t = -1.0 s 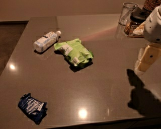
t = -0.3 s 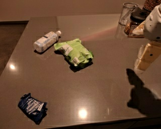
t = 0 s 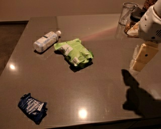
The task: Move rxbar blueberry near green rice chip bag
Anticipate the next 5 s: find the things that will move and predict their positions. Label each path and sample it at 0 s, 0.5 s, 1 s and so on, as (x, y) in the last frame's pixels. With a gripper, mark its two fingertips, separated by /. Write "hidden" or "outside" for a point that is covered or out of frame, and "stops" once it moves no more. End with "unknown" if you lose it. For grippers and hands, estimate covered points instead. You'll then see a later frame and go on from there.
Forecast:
blue rxbar wrapper: (33, 108) (33, 108) (33, 108) (33, 108) (33, 108) (33, 108) (33, 108) (32, 107) (31, 105) (46, 90) (64, 78)
robot gripper: (133, 73)/(127, 33) (117, 80)/(111, 39) (96, 92)/(92, 48) (74, 105)/(74, 59) (60, 115)/(61, 69) (48, 124)/(50, 78) (41, 128)/(43, 86) (37, 124)/(40, 94) (37, 111)/(38, 103) (49, 96)/(50, 90) (65, 81)/(66, 77)

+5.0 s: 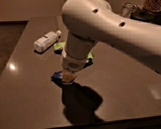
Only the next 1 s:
blue rxbar wrapper: (64, 78) (78, 70) (83, 69)
robot gripper: (65, 81)/(66, 77) (81, 72)/(81, 69) (85, 71)/(85, 67)

